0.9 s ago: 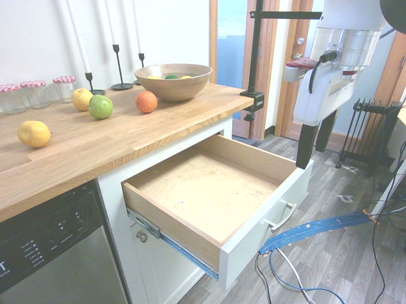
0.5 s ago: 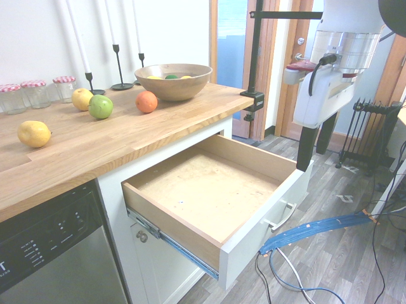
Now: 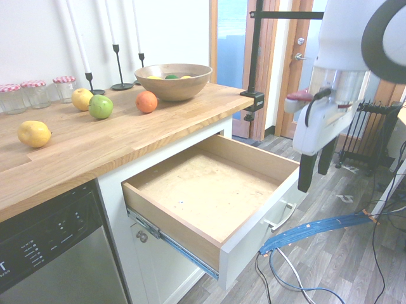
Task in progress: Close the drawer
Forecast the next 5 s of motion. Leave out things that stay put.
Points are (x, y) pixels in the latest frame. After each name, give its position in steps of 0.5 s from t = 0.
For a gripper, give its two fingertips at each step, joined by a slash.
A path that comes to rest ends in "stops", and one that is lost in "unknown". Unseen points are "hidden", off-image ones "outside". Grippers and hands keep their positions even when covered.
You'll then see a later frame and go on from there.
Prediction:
wooden drawer with white front: (216, 199) (216, 199) (216, 199) (216, 199) (216, 199) (216, 199) (216, 199) (216, 199) (215, 199) (210, 197) (198, 190)
robot gripper with black fingers: (303, 191)/(322, 174) (305, 223)/(323, 205) (306, 240)/(323, 222) (300, 243)/(315, 225) (295, 242)/(310, 224) (292, 237)/(305, 221) (291, 234)/(302, 222) (294, 232)/(300, 227) (294, 229)/(298, 228) (286, 223)/(289, 221) (265, 212)/(268, 210)

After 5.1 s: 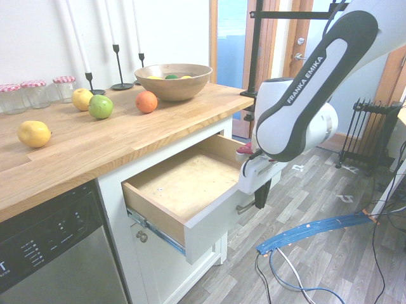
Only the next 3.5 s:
wooden drawer with white front: (195, 188) (182, 181) (174, 177) (168, 174) (164, 172) (160, 170) stops
robot gripper with black fingers: (259, 208)/(262, 206) (237, 197)/(241, 195) (226, 190)/(229, 189) (218, 188)/(221, 186) (212, 186)/(215, 184) (207, 184)/(210, 182) (207, 185)/(212, 183) (207, 187)/(216, 183)

